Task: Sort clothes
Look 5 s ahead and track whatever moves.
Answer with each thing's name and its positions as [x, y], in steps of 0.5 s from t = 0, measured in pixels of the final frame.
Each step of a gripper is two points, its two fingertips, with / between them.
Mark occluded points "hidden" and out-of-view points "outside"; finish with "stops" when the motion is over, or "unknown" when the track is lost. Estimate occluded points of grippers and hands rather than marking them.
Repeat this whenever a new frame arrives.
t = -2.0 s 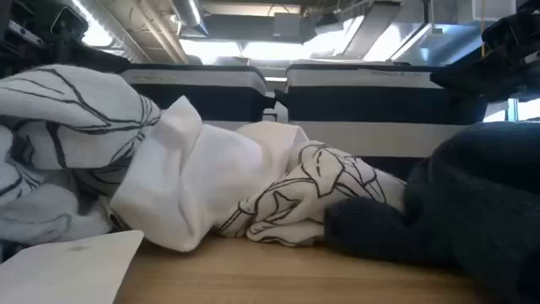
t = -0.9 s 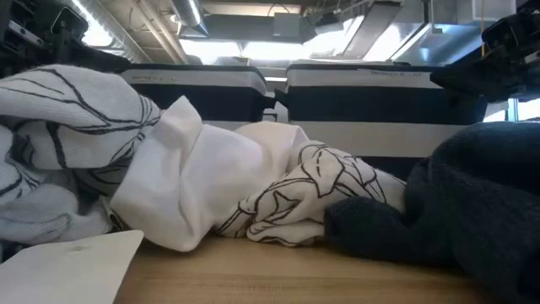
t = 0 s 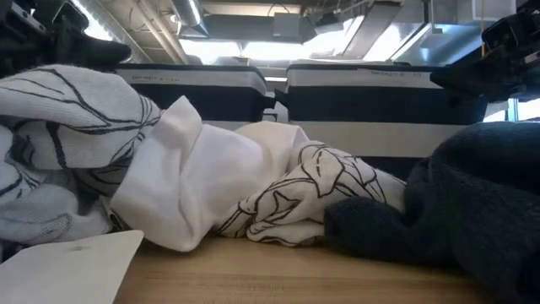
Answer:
left gripper: [130, 49]/[131, 54] [135, 23]/[137, 28] [152, 9]/[154, 15] [167, 7]/[171, 12] [159, 43]/[166, 41] [150, 78]/[161, 69] [141, 114]/[157, 104] [130, 147]/[158, 136] [123, 168]/[154, 160] [127, 176]/[150, 172] [137, 178]/[145, 177]
right gripper: [430, 75]/[430, 79] [426, 72]/[426, 76] [425, 66]/[424, 71] [426, 63]/[425, 68] [424, 68]/[424, 72] [423, 72]/[422, 77] [423, 73]/[422, 78] stops

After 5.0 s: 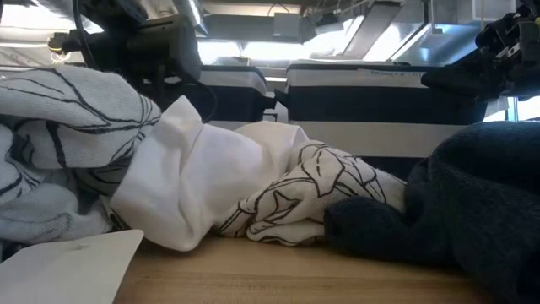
large cream-white garment: hidden [158, 160] [155, 131] [162, 79] [195, 61] [216, 59] [197, 30] [188, 47] [179, 64] [172, 77] hidden
left gripper: [137, 178]/[145, 177] [148, 145]/[157, 143] [159, 84]/[168, 83] outside outside outside outside outside outside [185, 56]/[190, 56] [189, 89]/[194, 89]

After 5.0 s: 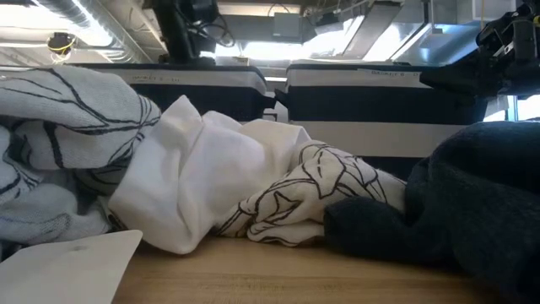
small white cloth: [201, 171] [201, 171] [201, 171] [201, 171] [201, 171] [201, 171] [201, 171] [201, 171] [206, 171] [224, 169] [243, 163]
white garment with black line pattern: [160, 173] [160, 173] [160, 173] [160, 173] [160, 173] [160, 173] [160, 173] [160, 173] [164, 173] [178, 176] [189, 179]
left gripper: [189, 89]/[194, 89] [184, 101]/[203, 101] [184, 87]/[208, 87] [198, 47]/[213, 42] outside outside [241, 43]/[246, 39] [249, 104]/[258, 97] [241, 157]/[255, 147] [243, 188]/[253, 178] [255, 171]/[261, 166]

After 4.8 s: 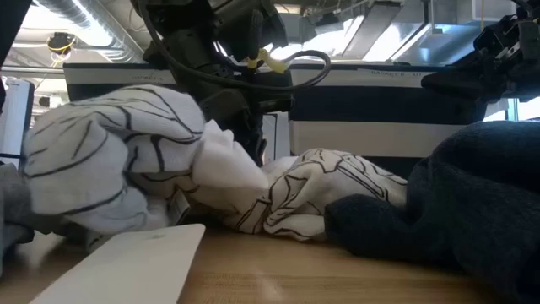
small white cloth: [239, 167] [250, 157] [268, 120] [271, 51] [235, 14] [198, 33] [158, 70] hidden hidden hidden hidden
left gripper: [252, 187]/[257, 182] [260, 146]/[266, 141] [263, 88]/[271, 83] [262, 39]/[269, 35] outside [184, 26]/[190, 24] [158, 61]/[164, 59] [148, 84]/[169, 83] [171, 53]/[189, 46] outside outside

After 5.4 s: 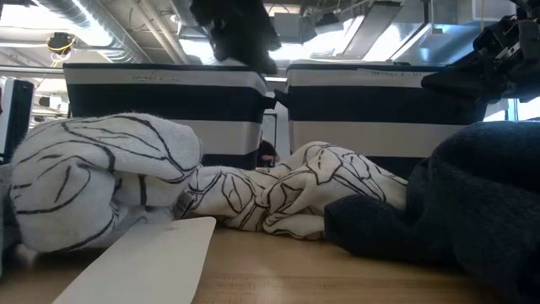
white garment with black line pattern: [186, 187] [186, 187] [186, 195] [195, 195] [215, 174] [246, 124] [269, 73] [228, 31] [204, 37] [195, 76] hidden
left gripper: [269, 74]/[277, 71] [265, 165]/[274, 160] [256, 211]/[271, 201] [250, 205]/[259, 199] [245, 148]/[254, 144] [257, 72]/[267, 69] outside outside outside [197, 51]/[202, 50] [188, 86]/[194, 85]

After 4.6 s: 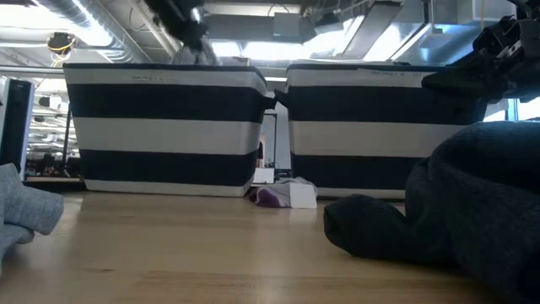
left gripper: [197, 51]/[202, 50] [186, 95]/[192, 94] [181, 102]/[199, 101] [186, 87]/[205, 84] [197, 57]/[208, 50] [199, 55]/[206, 48] [195, 73]/[201, 66] [196, 83]/[202, 72] [201, 83]/[205, 78] stops
right gripper: [422, 79]/[421, 84] [422, 79]/[421, 84] [422, 79]/[421, 84] [422, 79]/[421, 84] [428, 60]/[426, 65] [431, 28]/[428, 35] [428, 2]/[421, 10] outside outside outside outside

